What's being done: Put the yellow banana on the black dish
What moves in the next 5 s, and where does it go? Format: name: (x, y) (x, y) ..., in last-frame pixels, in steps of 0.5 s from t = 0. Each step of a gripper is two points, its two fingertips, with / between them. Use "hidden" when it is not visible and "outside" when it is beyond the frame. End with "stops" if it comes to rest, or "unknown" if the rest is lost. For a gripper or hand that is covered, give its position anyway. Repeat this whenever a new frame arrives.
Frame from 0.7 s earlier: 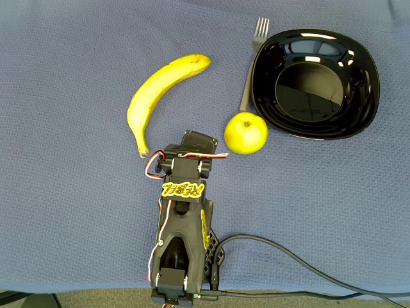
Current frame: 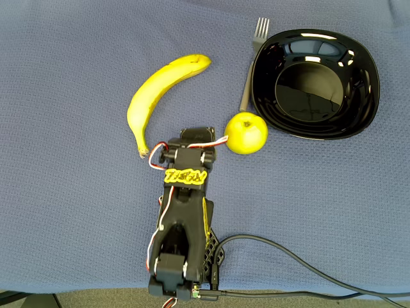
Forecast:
yellow banana: (158, 89) (158, 89) (158, 89) (158, 89) (158, 89) (158, 89) (158, 89) (161, 91) (167, 95) (165, 90) (173, 95)
black robot gripper: (188, 163)/(195, 163) (190, 131)/(194, 129) (191, 99)/(194, 95) (183, 89)/(179, 79) (169, 93)/(155, 77) (166, 95)/(149, 76) (167, 97)/(147, 74) (167, 97)/(150, 77) (168, 98)/(155, 82) (166, 93)/(153, 76) (174, 99)/(161, 80)

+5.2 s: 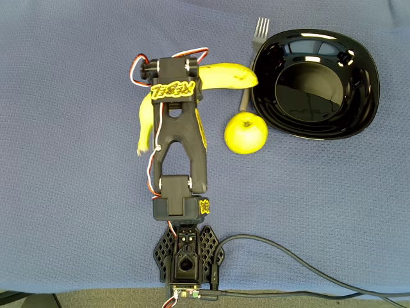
yellow banana: (186, 88) (234, 71) (266, 65) (303, 72) (320, 74) (323, 76) (324, 79) (325, 79) (330, 77) (326, 81) (326, 81)
black robot gripper: (185, 93)/(174, 73) (231, 77)/(227, 56) (262, 70)/(263, 48) (297, 76)/(304, 55) (315, 78)/(322, 58) (318, 79)/(325, 61) (319, 81)/(326, 63) (319, 84)/(329, 63) (318, 87)/(335, 58) (305, 94)/(323, 66) (253, 119)/(264, 96)

